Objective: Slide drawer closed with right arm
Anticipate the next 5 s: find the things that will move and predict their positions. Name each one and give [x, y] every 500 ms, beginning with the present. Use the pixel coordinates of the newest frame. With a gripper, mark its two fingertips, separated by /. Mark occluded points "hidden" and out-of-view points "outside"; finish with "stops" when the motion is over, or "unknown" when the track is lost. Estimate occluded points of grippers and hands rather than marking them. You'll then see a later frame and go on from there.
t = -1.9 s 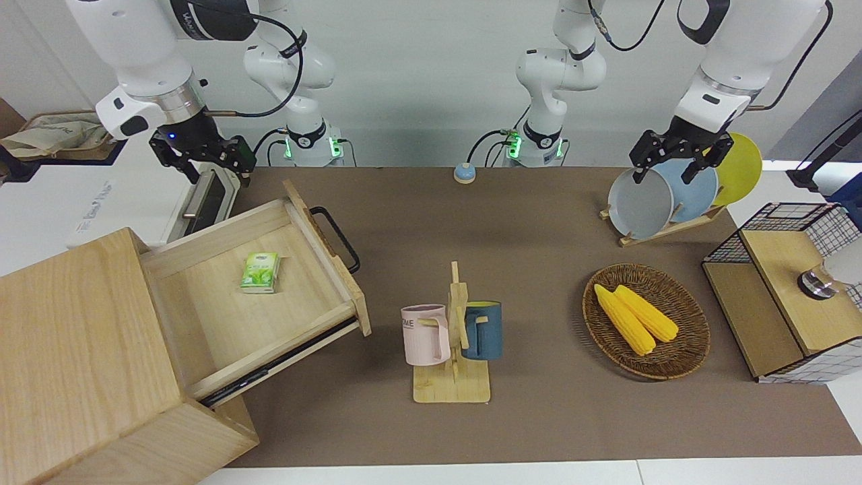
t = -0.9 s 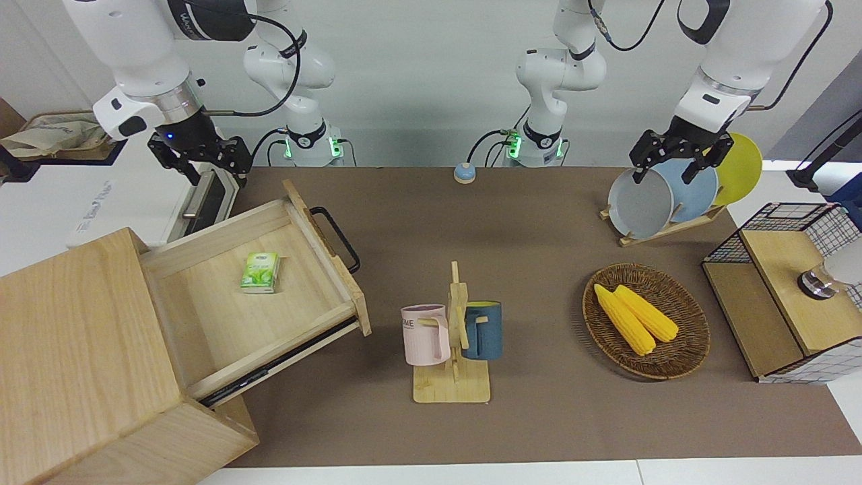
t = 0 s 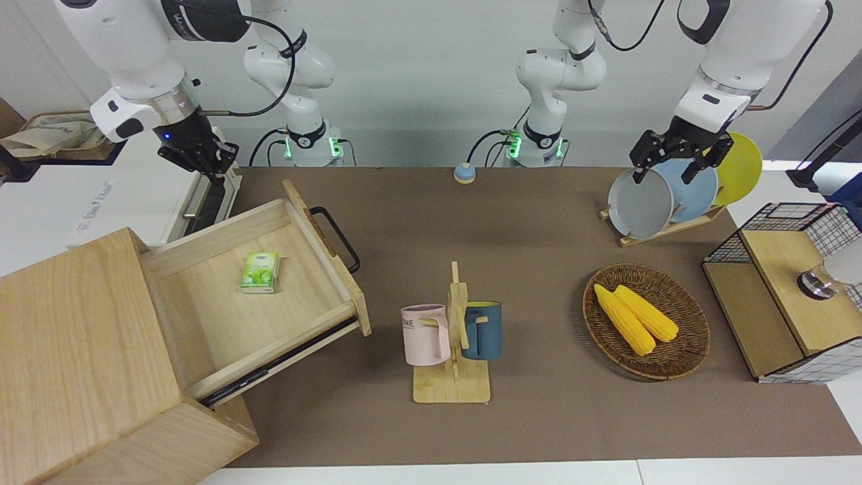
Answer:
wooden drawer with black handle: [252, 294] [252, 294] [252, 294] [252, 294] [252, 294] [252, 294] [252, 294] [252, 294] [252, 294] [252, 294] [229, 306]
small green packet: [260, 272] [260, 272] [260, 272] [260, 272] [260, 272] [260, 272] [260, 272] [260, 272] [260, 272] [260, 272] [235, 284]
robot's right gripper: [220, 182]/[221, 182] [221, 179]/[221, 179] [217, 154]/[217, 154] [247, 146]/[248, 146] [308, 140]/[309, 140] [359, 159]/[360, 159] [385, 194]/[385, 194] [391, 215]/[391, 216] [380, 236]/[380, 236] [372, 254]/[372, 254] [358, 264]/[358, 265]

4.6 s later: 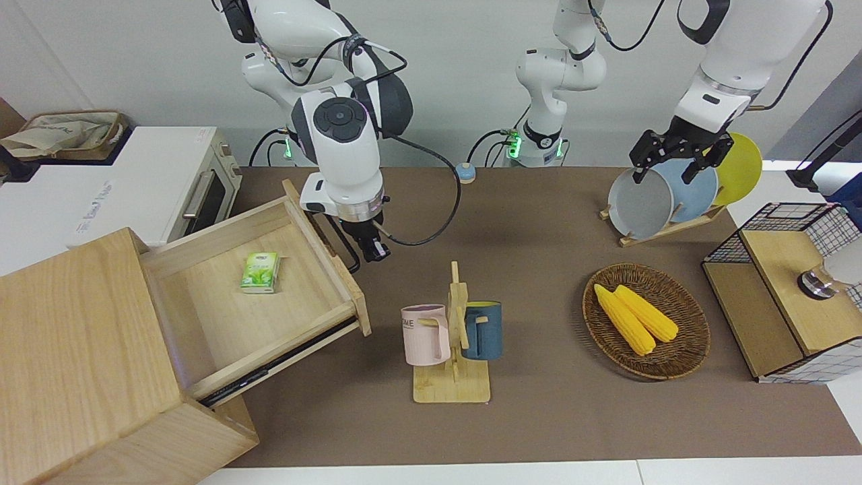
wooden drawer with black handle: [252, 294] [223, 309] [195, 324] [168, 337] [147, 348] [126, 358] [110, 365] stops
small green packet: [260, 272] [229, 287] [198, 301] [174, 313] hidden hidden hidden hidden hidden hidden hidden
robot's right gripper: [370, 257]/[370, 257] [354, 266]/[354, 267] [309, 282]/[309, 282] [277, 288]/[277, 288] [245, 292]/[245, 292] [216, 297]/[217, 297] [217, 297]/[217, 297] [216, 295]/[216, 295] [215, 294]/[216, 294] [233, 287]/[234, 287] [272, 257]/[273, 258]

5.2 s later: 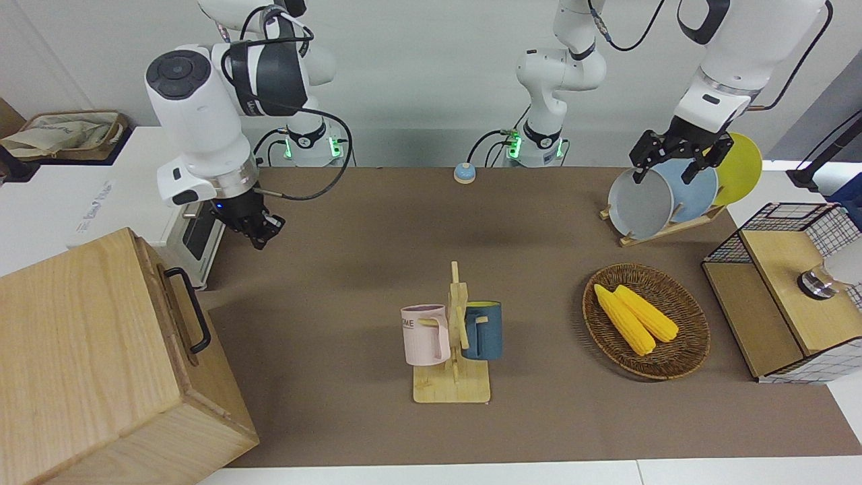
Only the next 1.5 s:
robot's right gripper: [261, 244]/[261, 244] [219, 198]/[220, 198] [207, 175]/[209, 175] [198, 171]/[225, 173]

